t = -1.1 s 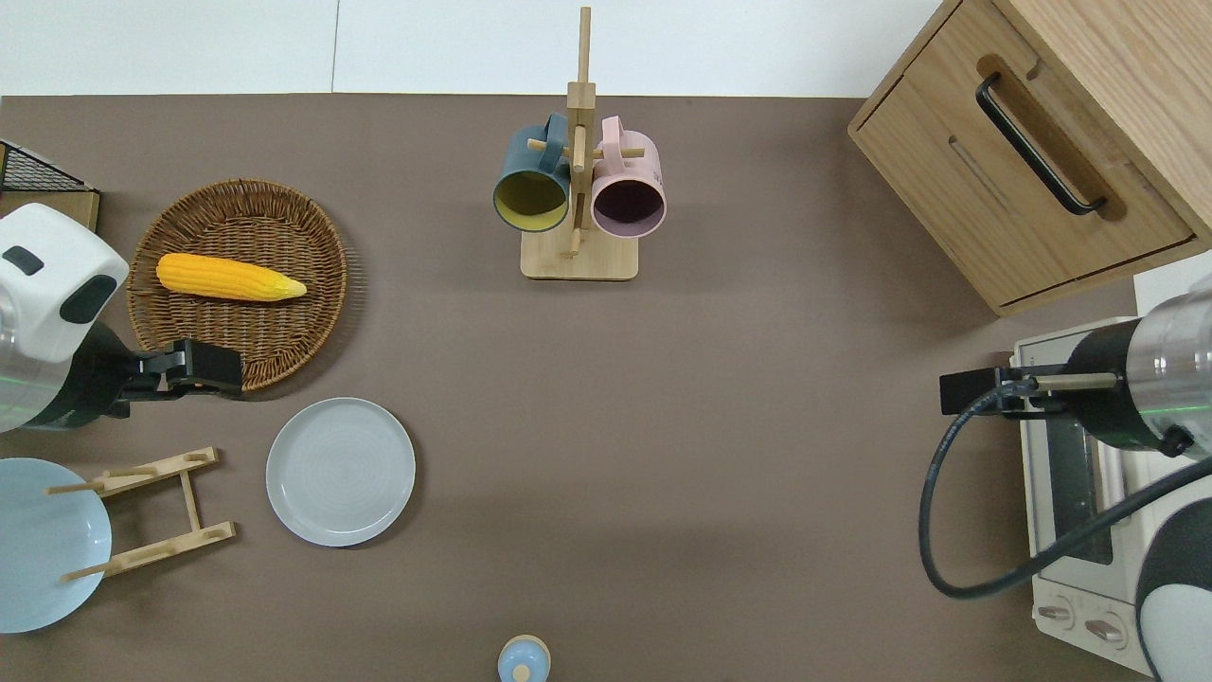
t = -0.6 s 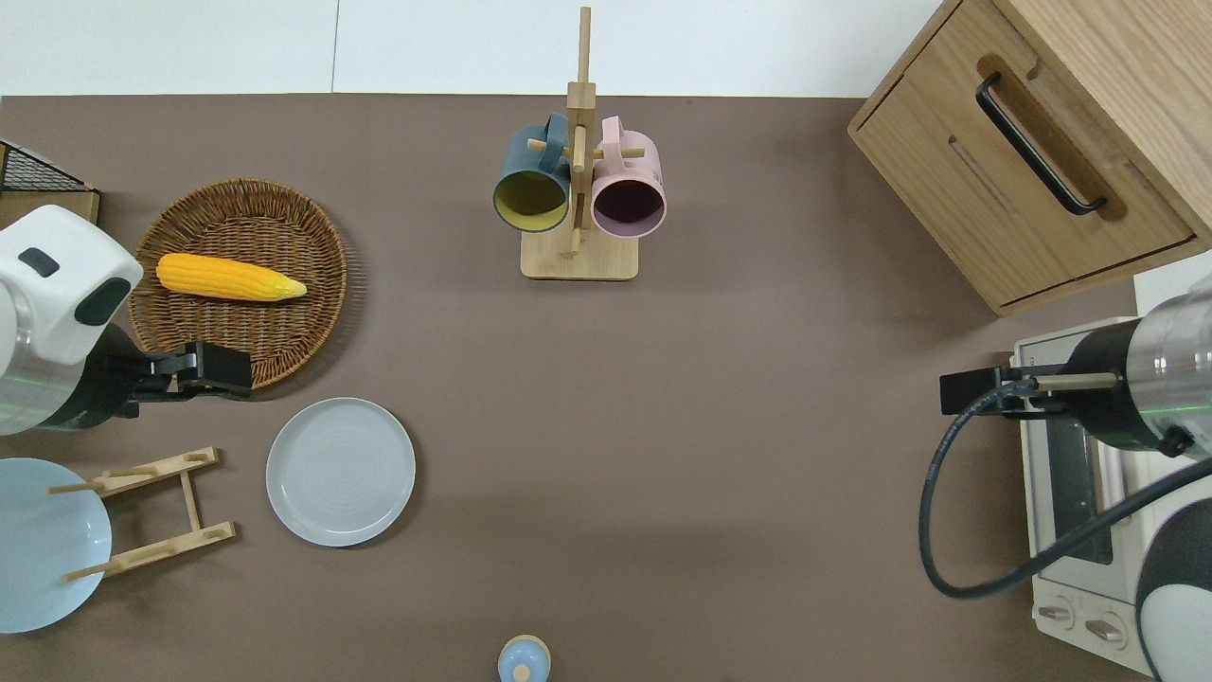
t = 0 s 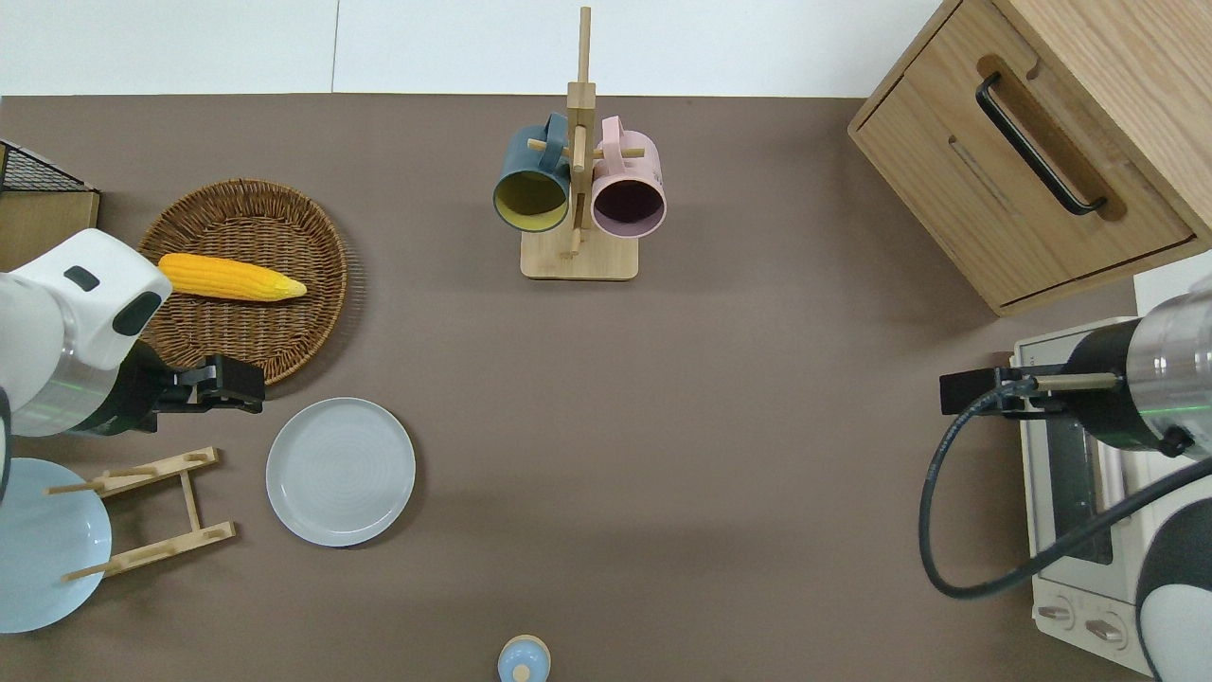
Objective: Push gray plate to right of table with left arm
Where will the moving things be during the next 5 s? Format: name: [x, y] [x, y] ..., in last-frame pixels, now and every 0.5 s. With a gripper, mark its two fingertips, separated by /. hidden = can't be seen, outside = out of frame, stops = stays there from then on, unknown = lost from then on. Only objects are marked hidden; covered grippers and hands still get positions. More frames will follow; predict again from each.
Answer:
gray plate: [341, 472] [341, 472] [341, 472] [341, 472] [341, 472] [341, 472] [341, 472] [343, 470] [369, 469] [431, 471] [493, 473]
left gripper: [263, 404]/[263, 375] [295, 432]/[295, 411] [299, 446]/[299, 426] [301, 459]/[301, 439] [303, 472]/[303, 453] [303, 476]/[303, 456] [303, 481]/[303, 459] [301, 481]/[301, 460] [326, 479]/[326, 460] [394, 482]/[392, 465] [462, 485]/[459, 469]

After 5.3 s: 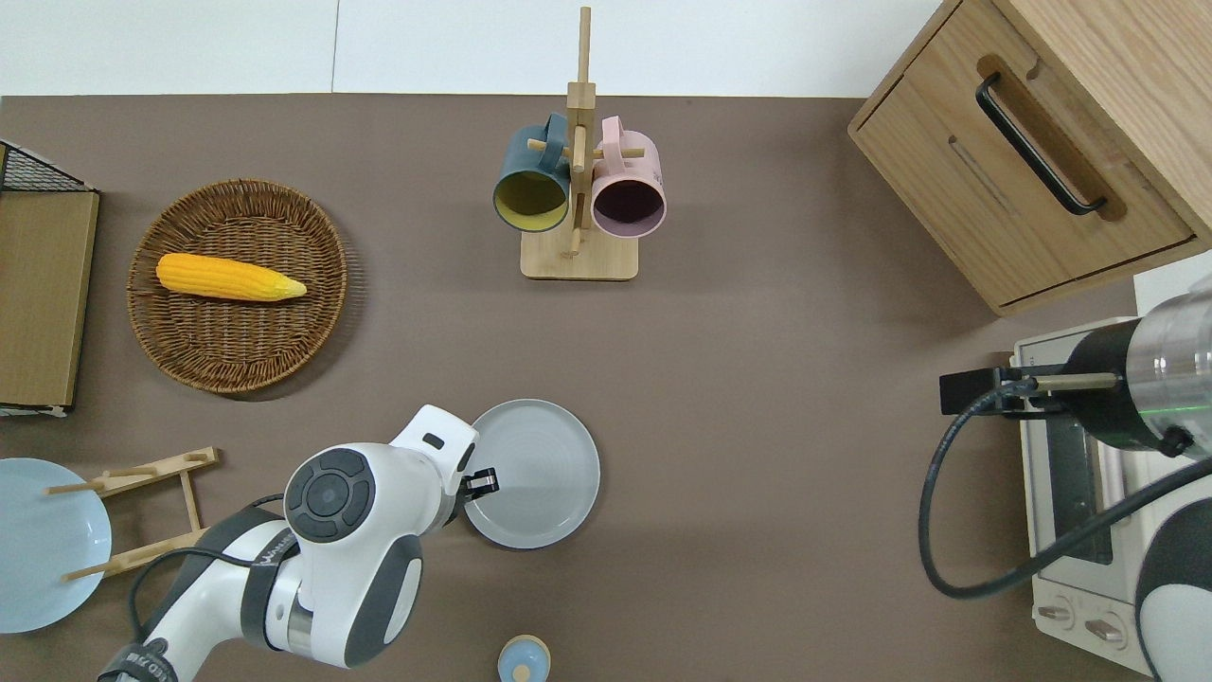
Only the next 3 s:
gray plate: [526, 474] [561, 472] [576, 472] [631, 462] [679, 452] [688, 448] [695, 445]
left gripper: [498, 487]/[494, 472] [533, 489]/[529, 472] [547, 489]/[542, 472] [605, 482]/[598, 465] [655, 474]/[648, 457] [655, 462]/[648, 445] [655, 453]/[648, 436]

